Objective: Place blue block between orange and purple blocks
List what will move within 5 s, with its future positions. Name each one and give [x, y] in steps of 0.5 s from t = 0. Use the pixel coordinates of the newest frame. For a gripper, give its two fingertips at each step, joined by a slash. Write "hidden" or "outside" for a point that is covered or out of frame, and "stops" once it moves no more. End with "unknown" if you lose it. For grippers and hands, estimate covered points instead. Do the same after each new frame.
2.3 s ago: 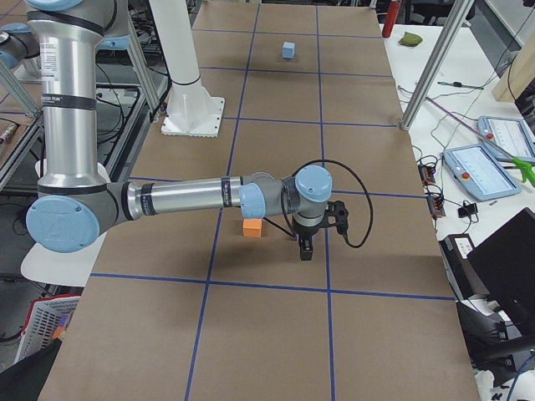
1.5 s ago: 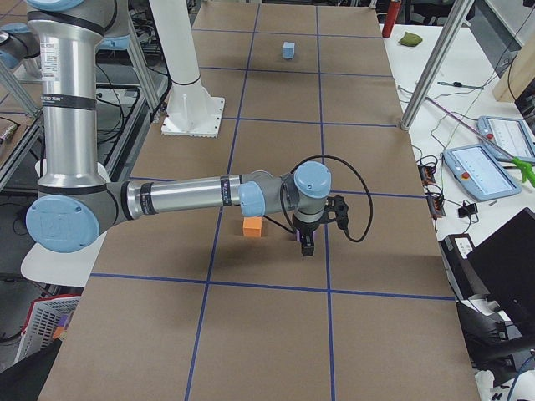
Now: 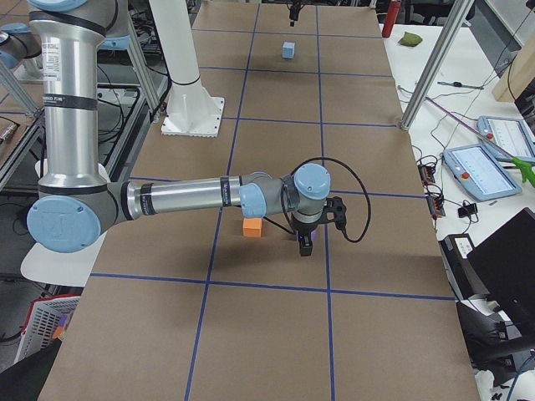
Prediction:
light blue block: [288, 50] [288, 50] [288, 50] [288, 50] [288, 50] [292, 62] [297, 76] [297, 96] [291, 124] [288, 142] [287, 147]
robot's left gripper: [293, 21]/[289, 26] [293, 40]/[288, 47] [289, 45]/[285, 53] [287, 46]/[284, 54] [287, 47]/[284, 55] [286, 53]/[286, 58] [296, 65]/[297, 69] [296, 101]/[297, 106] [291, 130]/[292, 138] [283, 140]/[284, 148] [284, 133]/[286, 145]
robot's right gripper: [300, 225]/[303, 251] [299, 225]/[302, 251] [298, 224]/[302, 250] [297, 223]/[301, 249] [297, 223]/[301, 249] [296, 222]/[301, 248] [296, 220]/[301, 245] stops

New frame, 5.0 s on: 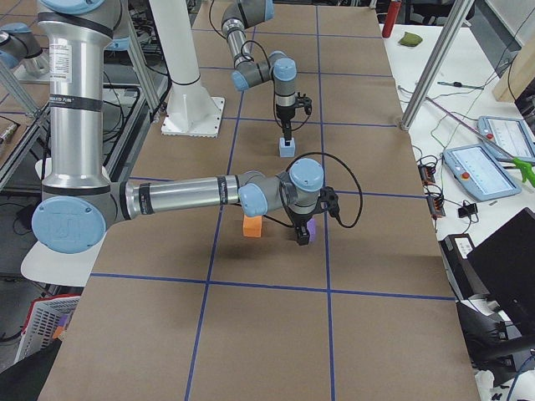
light blue block: [287, 147] [287, 147] [287, 147] [287, 147] [287, 147] [287, 147] [287, 147] [286, 165] [285, 184] [281, 203] [278, 217]
robot's left gripper: [284, 134]/[286, 146] [295, 106]/[299, 116] [307, 81]/[311, 90] [308, 73]/[311, 82] stops
robot's right gripper: [294, 216]/[300, 241] [301, 203]/[307, 226] [310, 158]/[312, 178] [295, 139]/[297, 155] [289, 137]/[291, 152] [288, 138]/[290, 153] [287, 142]/[290, 155] [289, 141]/[290, 151] [291, 165]/[292, 177] [281, 202]/[282, 215] [280, 212]/[279, 225]

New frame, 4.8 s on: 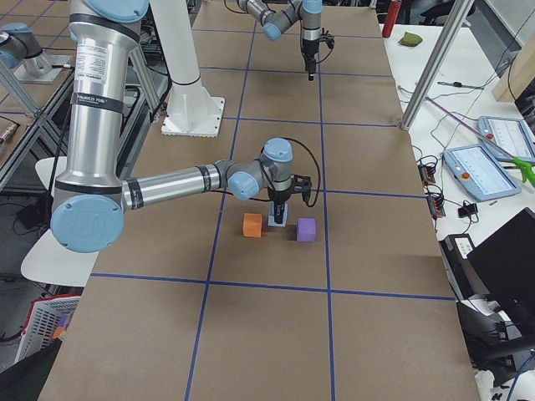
light blue block: [278, 215] [280, 220] [282, 225] stops
robot's left gripper: [305, 73]/[308, 82] [305, 73]/[308, 82] [305, 73]/[308, 82] [305, 73]/[308, 82] [305, 73]/[308, 82] [305, 73]/[308, 82] [305, 72]/[308, 81] [302, 56]/[303, 64] [315, 19]/[312, 26] outside/[316, 4] outside/[315, 0]
robot's right gripper: [281, 210]/[280, 223] [281, 216]/[279, 229] [285, 222]/[284, 235] [285, 224]/[284, 237] [285, 223]/[284, 236] [286, 214]/[285, 233] [283, 210]/[281, 231] [290, 217]/[291, 241] [304, 224]/[308, 250] [309, 233]/[314, 260] [314, 234]/[320, 261]

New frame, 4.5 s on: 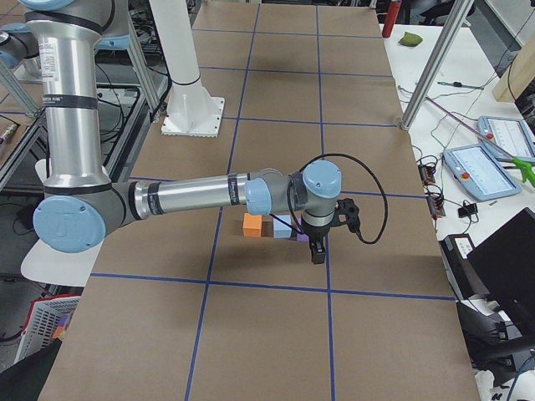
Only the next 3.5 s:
robot's left gripper: outside/[316, 4] outside/[315, 0] outside outside outside outside/[303, 1] stops
robot's right gripper: [309, 233]/[315, 260] [315, 234]/[321, 261] [321, 232]/[327, 259] [316, 239]/[321, 267] [314, 237]/[320, 265] [314, 231]/[320, 259] [312, 232]/[318, 258] [313, 228]/[319, 254]

